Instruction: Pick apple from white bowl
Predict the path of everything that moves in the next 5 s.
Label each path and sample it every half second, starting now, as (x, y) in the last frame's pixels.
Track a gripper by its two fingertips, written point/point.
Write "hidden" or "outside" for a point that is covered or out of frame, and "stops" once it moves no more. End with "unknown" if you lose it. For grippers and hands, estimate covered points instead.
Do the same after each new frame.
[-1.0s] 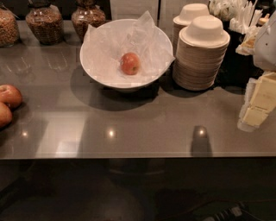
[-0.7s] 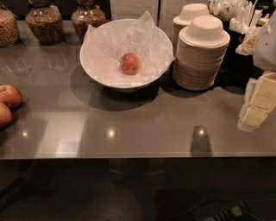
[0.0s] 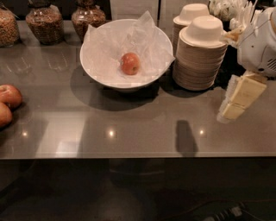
robot gripper with yellow fingers: (223, 120)/(221, 38) (196, 100)/(199, 16) (174, 87)/(176, 6) (153, 77)/(153, 4) (133, 68)/(130, 1) (133, 69)/(127, 4) (132, 71)/(125, 7) (132, 73)/(124, 14) (132, 75)/(127, 29) (131, 74)/(128, 44) (132, 78)/(127, 49)

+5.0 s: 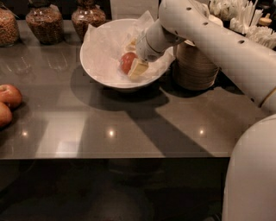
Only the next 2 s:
robot gripper with yellow fingers: (132, 78)/(127, 49) (130, 77)/(127, 52) (130, 77)/(127, 53) (133, 76)/(128, 52) (135, 72)/(130, 47)

